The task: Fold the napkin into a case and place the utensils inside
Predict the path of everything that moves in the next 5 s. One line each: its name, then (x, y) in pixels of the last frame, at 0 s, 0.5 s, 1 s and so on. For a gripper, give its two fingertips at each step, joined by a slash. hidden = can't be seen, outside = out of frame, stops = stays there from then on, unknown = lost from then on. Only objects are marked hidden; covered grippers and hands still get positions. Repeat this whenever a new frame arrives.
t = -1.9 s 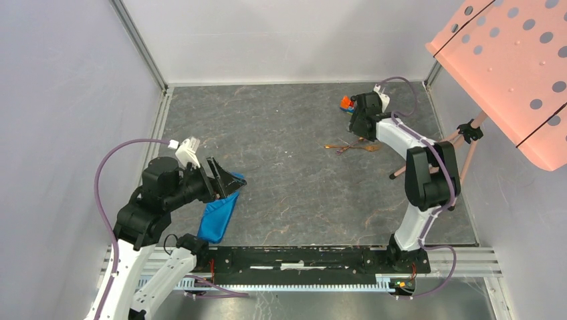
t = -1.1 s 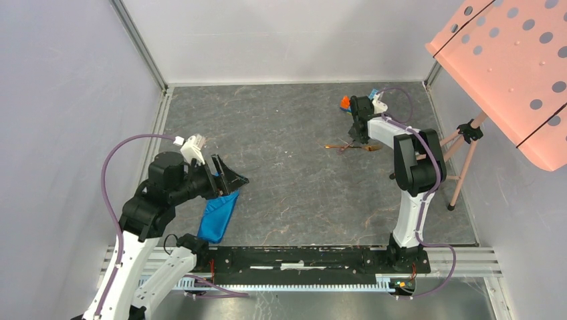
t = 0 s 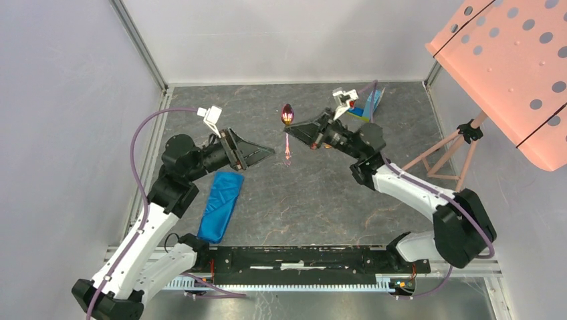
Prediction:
iridescent spoon: (287, 133) (288, 148) (290, 157) (287, 152) (285, 157) (291, 167) (292, 171) (266, 154) hidden hidden hidden
robot's left gripper: (266, 148)/(274, 149) (273, 153)/(290, 157) (280, 161)/(296, 166) (275, 167)/(292, 175) (285, 165)/(287, 184) (305, 171)/(296, 190) (301, 183)/(299, 186) (292, 155)/(292, 155) (224, 170)/(224, 170) (218, 173)/(218, 173) (217, 171)/(217, 171)
robot's right gripper: (285, 127)/(285, 127) (287, 145)/(287, 145) (292, 152)/(292, 152) (289, 147)/(289, 147) (279, 158)/(279, 158) (288, 169)/(288, 169) (288, 171)/(288, 171) (306, 154)/(299, 128) (281, 172)/(291, 160) (257, 188)/(263, 186) (238, 197)/(243, 196)

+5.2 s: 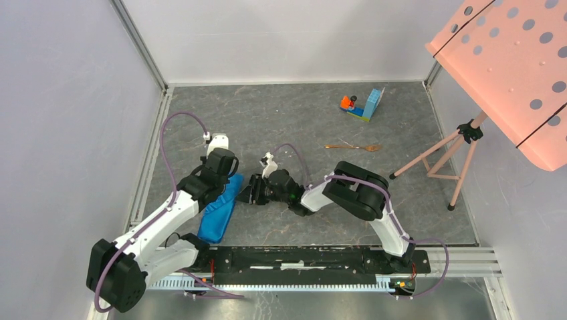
blue folded napkin: (221, 207) (221, 207) (224, 200) stops
robot's left gripper: (215, 170)/(215, 170) (216, 169)/(216, 169) (221, 173)/(221, 173) (226, 168)/(226, 168) (228, 170)/(228, 170) (229, 172)/(229, 172) (221, 167)/(232, 169) (225, 150)/(238, 151) (230, 156)/(239, 156) (231, 158)/(236, 159) (225, 154)/(236, 155)
robot's right gripper: (236, 197)/(242, 197) (237, 192)/(239, 193) (241, 185)/(241, 185) stops

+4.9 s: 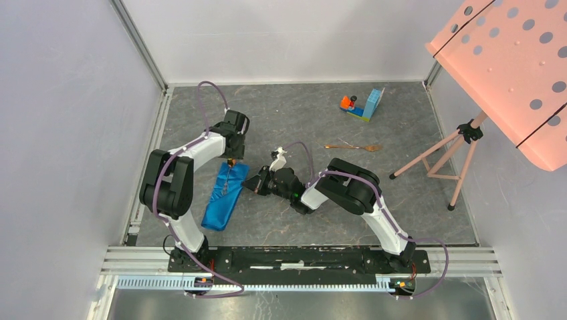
iridescent spoon: (229, 175) (228, 174) (226, 176) (222, 182) (219, 188) stops
robot's left gripper: (226, 156)/(237, 157) (226, 157)/(236, 158) (227, 158)/(235, 159) (221, 162)/(229, 163) (221, 170)/(229, 172) (220, 175)/(228, 177) (214, 169)/(231, 172) (207, 142)/(232, 142) (200, 140)/(224, 139) stops
robot's right gripper: (243, 182)/(243, 182) (243, 182)/(243, 182) (243, 182)/(243, 182) (242, 183)/(242, 183) (242, 183)/(242, 183) (242, 183)/(242, 183) (238, 182)/(245, 183) (274, 169)/(295, 163) (343, 134)/(363, 144) (370, 134)/(385, 147) (374, 138)/(386, 143)

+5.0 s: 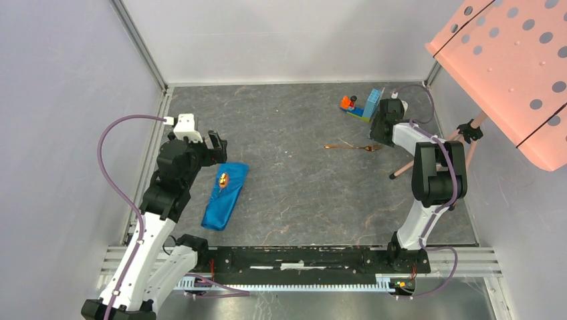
copper fork: (353, 148) (352, 148) (349, 149) (345, 148) (328, 151) (304, 171) (294, 185) (291, 185) (289, 184) stops
robot's left gripper: (200, 141)/(225, 140) (203, 142)/(227, 141) (209, 142)/(233, 144) (212, 143)/(235, 145) (239, 149)/(257, 152) (285, 158)/(300, 168) (291, 174)/(301, 181) (295, 175)/(300, 179) (298, 174)/(302, 177) (298, 174)/(301, 176) (294, 179)/(297, 181)
robot's right gripper: (374, 138)/(386, 142) (378, 145)/(383, 146) (371, 147)/(377, 149) (372, 153)/(375, 154) (361, 141)/(361, 141) (321, 163)/(321, 163) (315, 168)/(315, 168) stops

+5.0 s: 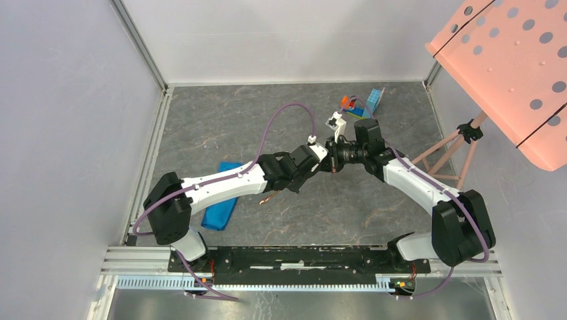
copper fork: (286, 187) (285, 188) (266, 183) (241, 167) (236, 158) (238, 160) (237, 163) (235, 168) (232, 176) (230, 183) (229, 187)
robot's left gripper: (295, 179)/(297, 181) (295, 177)/(297, 179) (276, 170)/(276, 170) (234, 148)/(234, 148) (243, 142)/(243, 142) (244, 152)/(244, 152) (241, 156)/(241, 156) (238, 164)/(238, 164) (234, 175)/(234, 175) (234, 181)/(234, 181) (228, 175)/(237, 177)
robot's right gripper: (311, 168)/(311, 168) (311, 168)/(311, 168) (303, 162)/(308, 159) (261, 174)/(266, 174) (244, 177)/(248, 177) (244, 174)/(245, 175) stops

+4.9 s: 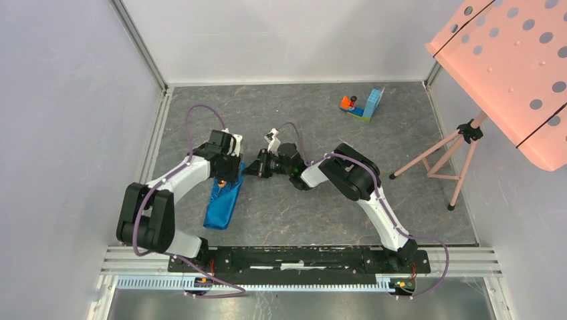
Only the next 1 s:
robot's left gripper: (229, 178)/(237, 180) (208, 138)/(233, 139) (183, 116)/(202, 126)
robot's right gripper: (243, 172)/(243, 172) (254, 165)/(264, 160) (335, 141)/(360, 122)

